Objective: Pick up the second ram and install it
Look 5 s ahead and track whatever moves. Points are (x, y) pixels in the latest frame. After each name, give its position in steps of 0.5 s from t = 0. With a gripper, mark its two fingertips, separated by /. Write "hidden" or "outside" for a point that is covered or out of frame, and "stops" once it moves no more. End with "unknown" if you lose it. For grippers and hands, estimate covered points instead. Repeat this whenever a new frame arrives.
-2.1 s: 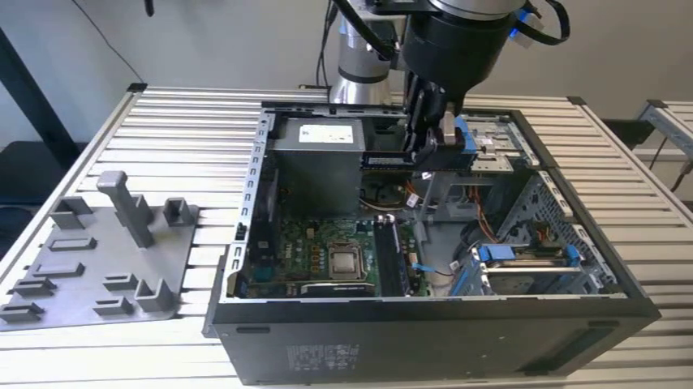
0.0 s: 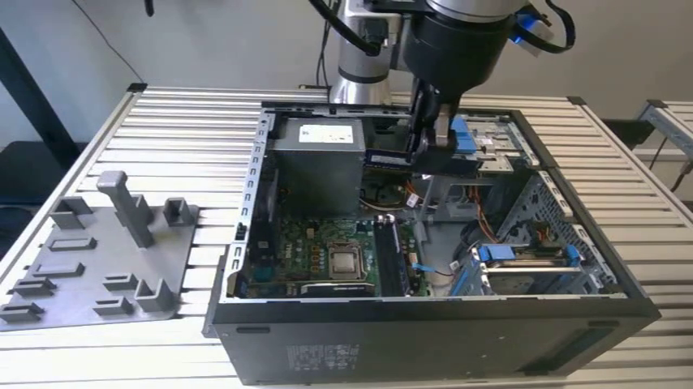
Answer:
dark RAM stick: (421, 163) (422, 165) (423, 167) (424, 168) (424, 170) (425, 171) (427, 171) (428, 172) (427, 175) stops
gripper: (414, 158)/(414, 163) (415, 159)/(415, 164) (416, 160)/(416, 165) (418, 162)/(417, 166) (419, 164)/(418, 168) (420, 164)/(419, 169) stops

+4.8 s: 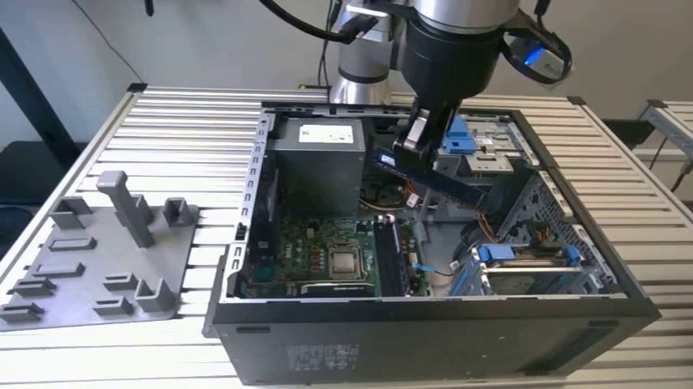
dark RAM stick: (427, 178) (428, 179) (429, 181) (429, 183) (427, 185) (426, 187) (426, 189) (426, 190) stops

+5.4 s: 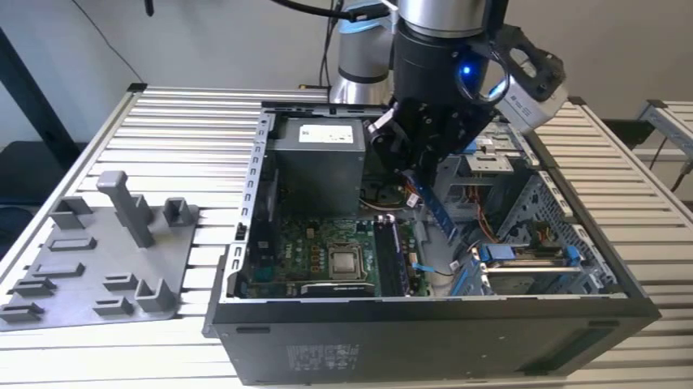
gripper: (424, 180)/(418, 182) (425, 182)/(419, 184) (426, 184)/(419, 185) (425, 183)/(418, 184) (425, 185)/(419, 185) (425, 185)/(418, 185) (424, 184)/(417, 185) (422, 184)/(415, 184) (418, 175)/(411, 176) (415, 165)/(408, 165) (415, 165)/(409, 165)

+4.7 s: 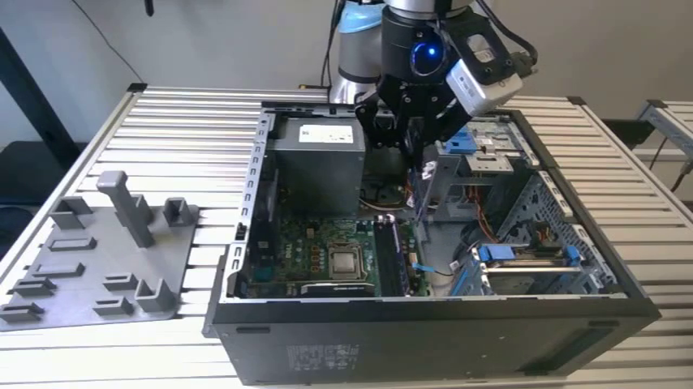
dark RAM stick: (416, 187) (418, 188) (420, 190) (420, 193) (419, 197) (418, 201) (417, 205) (415, 211) (413, 216) (411, 219) (407, 221)
gripper: (414, 164)/(408, 165) (417, 165)/(411, 165) (420, 167)/(414, 168) (420, 170)/(414, 170) (419, 175)/(413, 175) (419, 178)/(413, 179) (419, 183)/(413, 183) (418, 190)/(412, 190) (416, 196)/(410, 197) (409, 202)/(404, 202) (404, 206)/(398, 206)

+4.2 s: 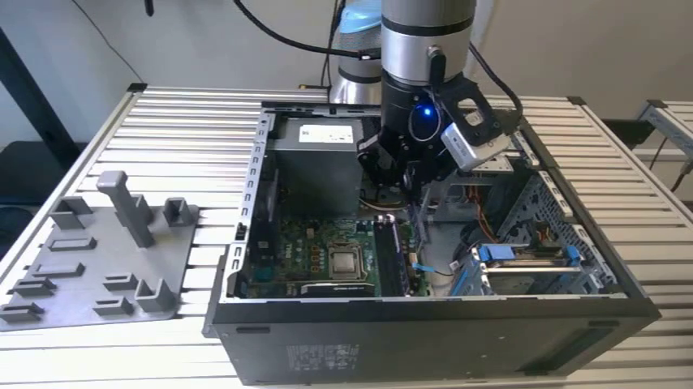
dark RAM stick: (413, 218) (409, 220) (406, 222) (402, 223) (401, 226) (399, 229) (398, 231) (395, 234) (394, 238) (392, 242) (391, 245)
gripper: (414, 199)/(408, 199) (406, 204)/(400, 204) (404, 206)/(398, 206) (404, 206)/(398, 206) (404, 206)/(398, 206) (403, 208)/(398, 208) (401, 212)/(395, 212) (398, 216)/(392, 217) (396, 220)/(391, 220) (395, 223)/(390, 224) (393, 227)/(388, 227)

